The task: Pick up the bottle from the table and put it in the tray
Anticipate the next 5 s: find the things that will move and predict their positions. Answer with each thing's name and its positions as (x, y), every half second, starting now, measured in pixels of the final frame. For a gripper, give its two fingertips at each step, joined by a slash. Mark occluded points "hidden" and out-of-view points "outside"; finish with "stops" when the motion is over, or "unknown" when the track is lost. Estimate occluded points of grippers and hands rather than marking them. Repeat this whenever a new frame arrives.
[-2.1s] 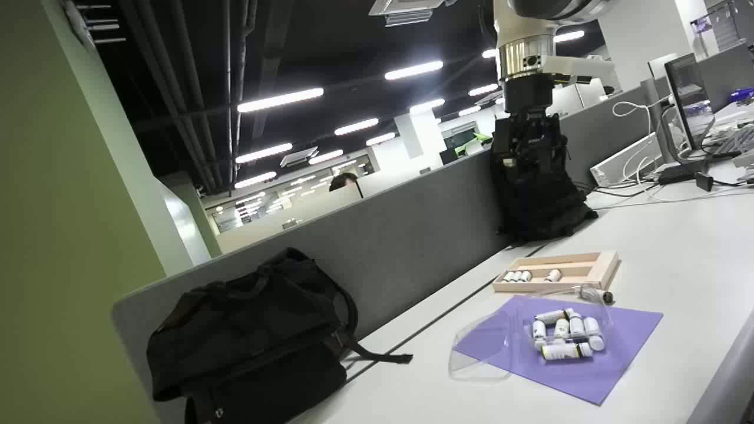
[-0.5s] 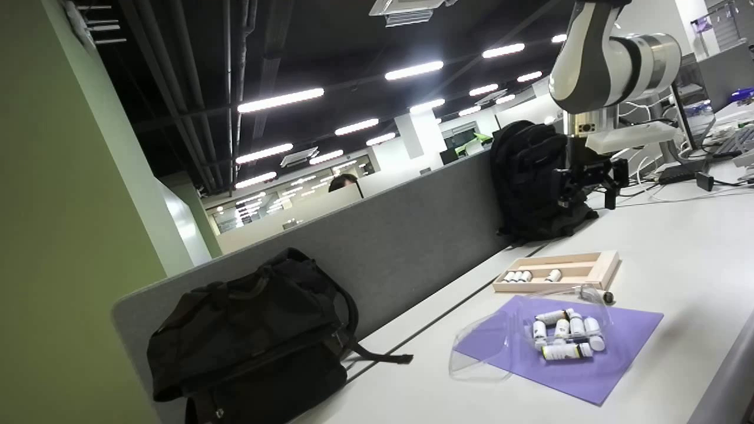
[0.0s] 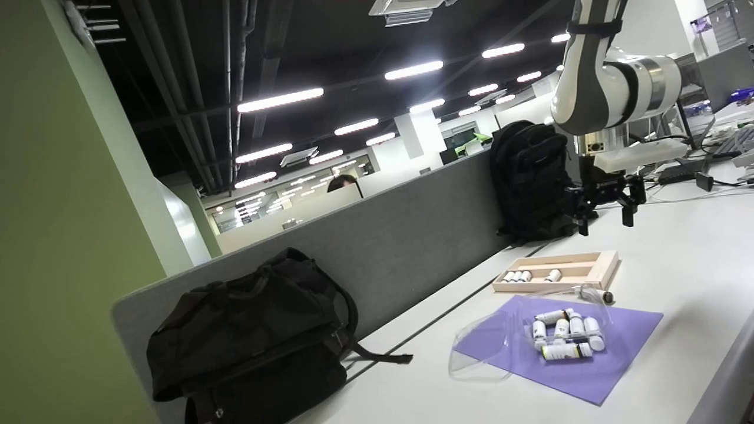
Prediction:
clear plastic clamshell container of bottles: (534, 336) (534, 336) (534, 336) (534, 336) (534, 336) (529, 340) (518, 345) stops
gripper: (625, 224)/(586, 233) (624, 231)/(588, 243) (621, 236)/(595, 255) (615, 235)/(589, 255) (625, 256)/(599, 278) (624, 272)/(590, 289) (623, 279)/(582, 289) (626, 271)/(590, 285) (625, 273)/(593, 289) (617, 281)/(590, 297) (606, 295)/(592, 302)

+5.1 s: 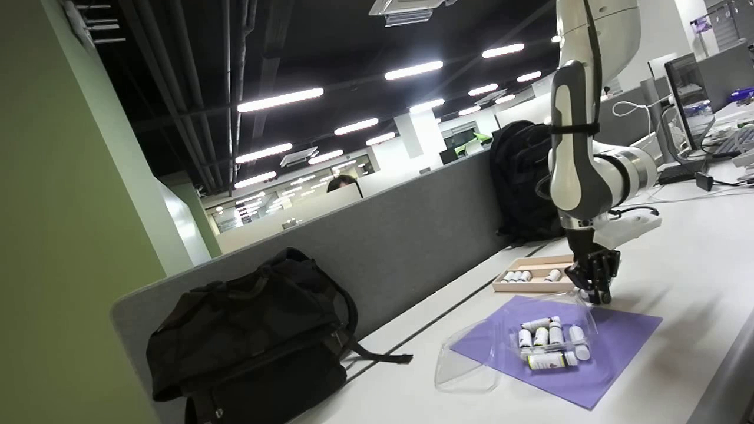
white bottle with dark cap: (594, 296) (595, 284) (596, 272) (596, 269) (595, 266) (596, 266) (594, 257) (590, 244) (589, 243) (587, 241) (581, 248)
gripper: (605, 296)/(595, 302) (607, 269)/(598, 276) (609, 273)/(600, 279) (605, 271)/(600, 278) (602, 262)/(602, 269) (603, 264)/(604, 271) (598, 253)/(604, 258) (592, 242)/(600, 244) (591, 239)/(601, 240) (586, 239)/(599, 237) (579, 245)/(591, 244)

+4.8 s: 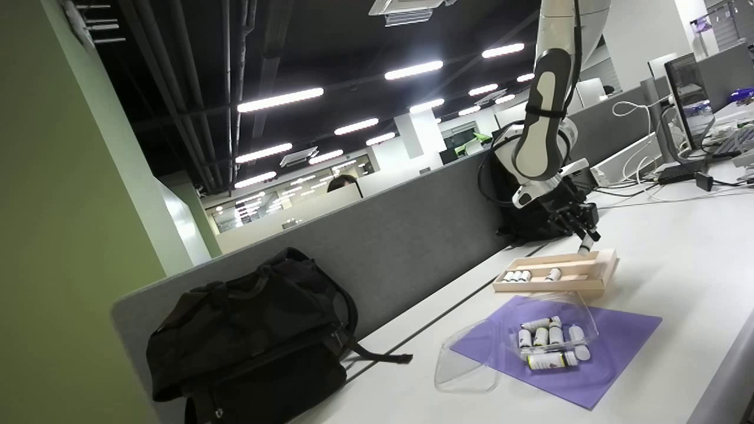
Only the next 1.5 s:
white bottle with dark cap: (588, 241) (573, 258) (566, 269) (564, 271)
gripper: (586, 240)/(598, 238) (569, 255)/(582, 256) (564, 266)/(577, 267) (564, 269)/(577, 270)

